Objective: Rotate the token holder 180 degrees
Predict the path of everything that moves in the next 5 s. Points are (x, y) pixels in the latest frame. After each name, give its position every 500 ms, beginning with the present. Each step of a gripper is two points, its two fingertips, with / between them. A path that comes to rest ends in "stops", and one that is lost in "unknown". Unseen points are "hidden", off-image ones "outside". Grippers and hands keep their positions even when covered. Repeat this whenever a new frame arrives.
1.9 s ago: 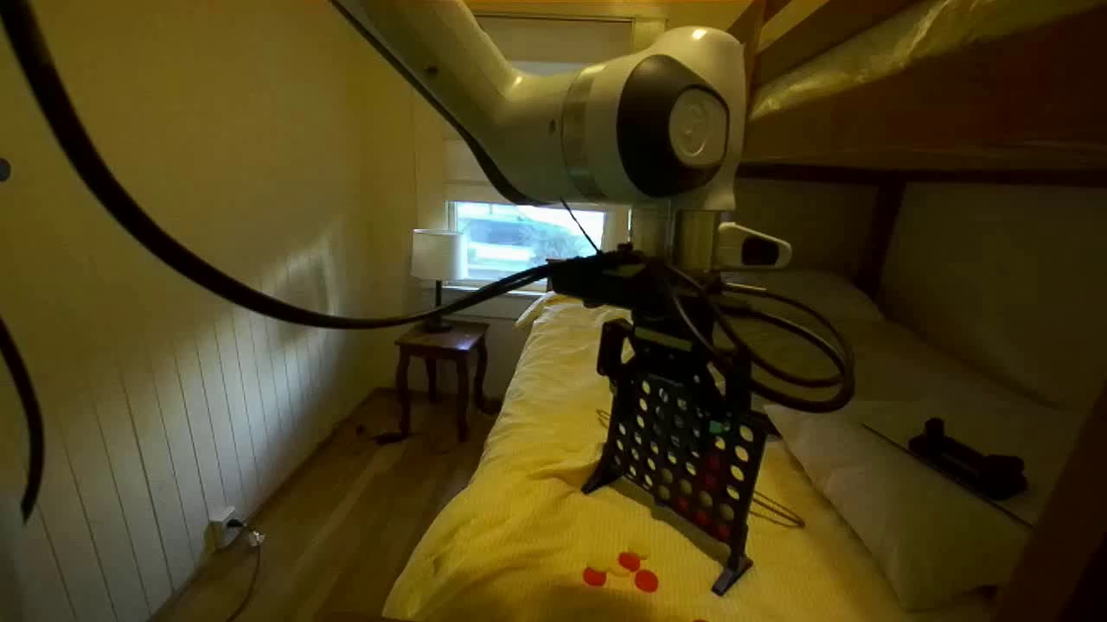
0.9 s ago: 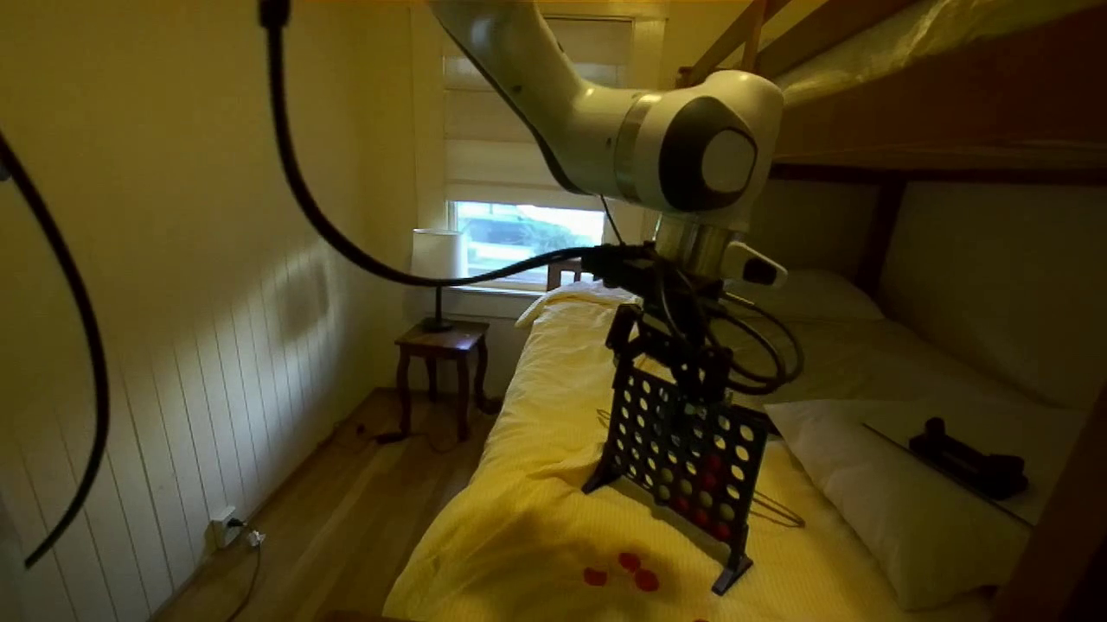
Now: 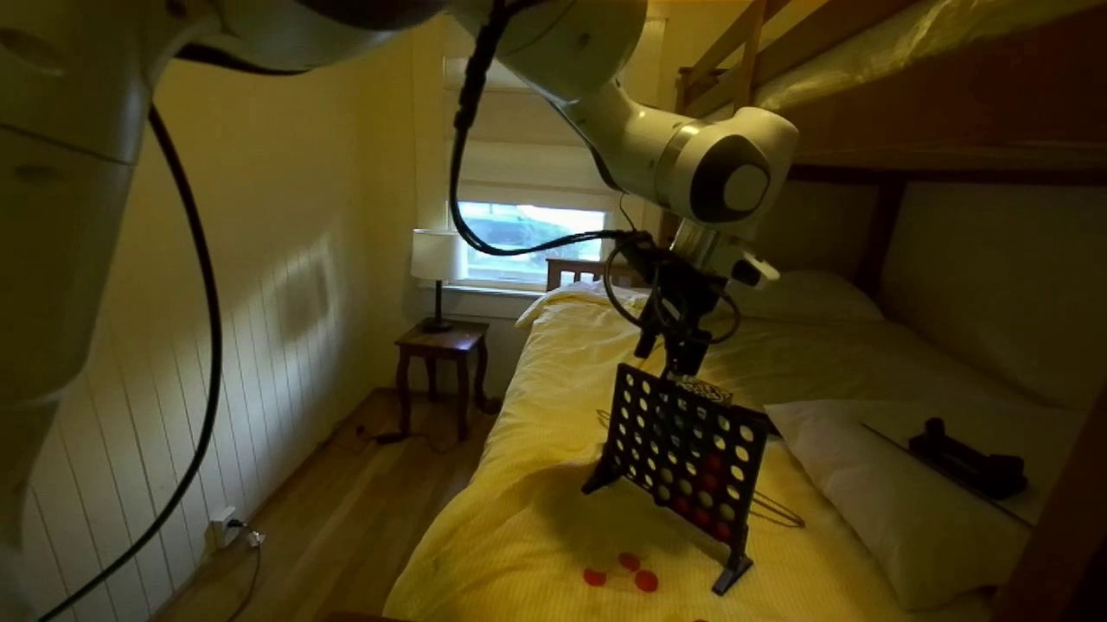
black grid token holder: (680, 463) (680, 463) (680, 463) (680, 463) (680, 458) (676, 444) (669, 431) (676, 433) (685, 433) (696, 429) (699, 428)
gripper: (664, 393)/(644, 361) (677, 401)/(661, 369) (690, 411)/(674, 377) (692, 417)/(676, 383) (685, 418)/(677, 399) (683, 412)/(679, 403) (678, 402)/(675, 396) (683, 396)/(677, 391) (694, 373)/(684, 372) (702, 368)/(691, 369) (707, 370)/(696, 372)

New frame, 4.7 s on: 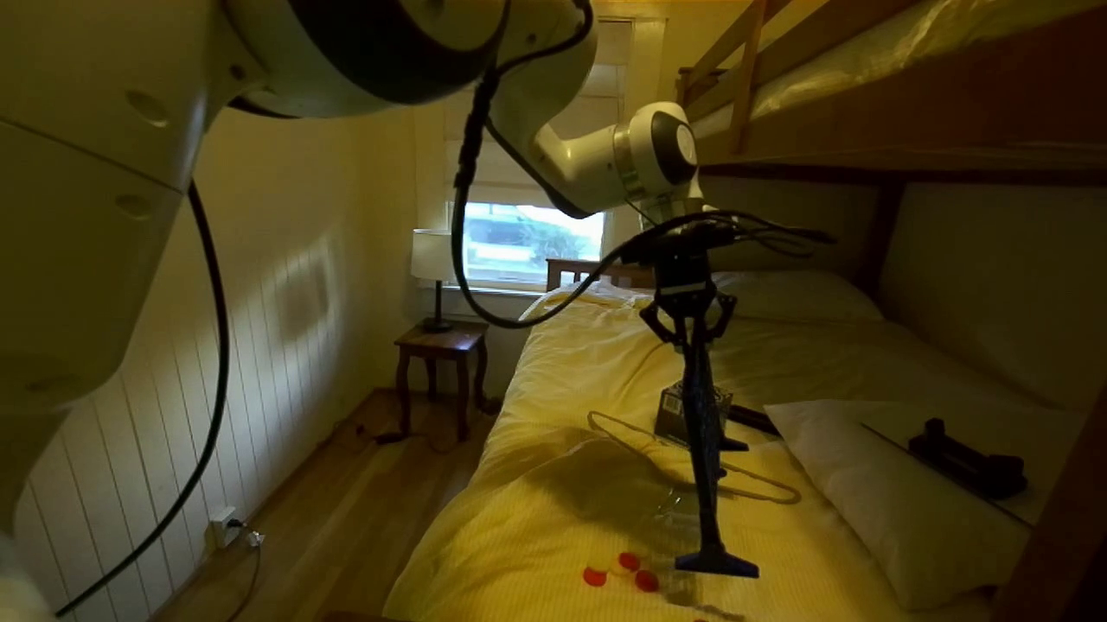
black grid token holder: (702, 427) (696, 429) (689, 431) (683, 435) (676, 443) (670, 452) (669, 461) stops
gripper: (706, 368)/(695, 370) (706, 372)/(695, 374) (686, 371)/(677, 375) (686, 379)/(677, 383) (681, 386)/(675, 390) (675, 396)/(670, 401) (675, 411)/(669, 414) (682, 404)/(667, 413) (689, 390)/(661, 409) (687, 389)/(650, 406) (658, 381)/(606, 382)

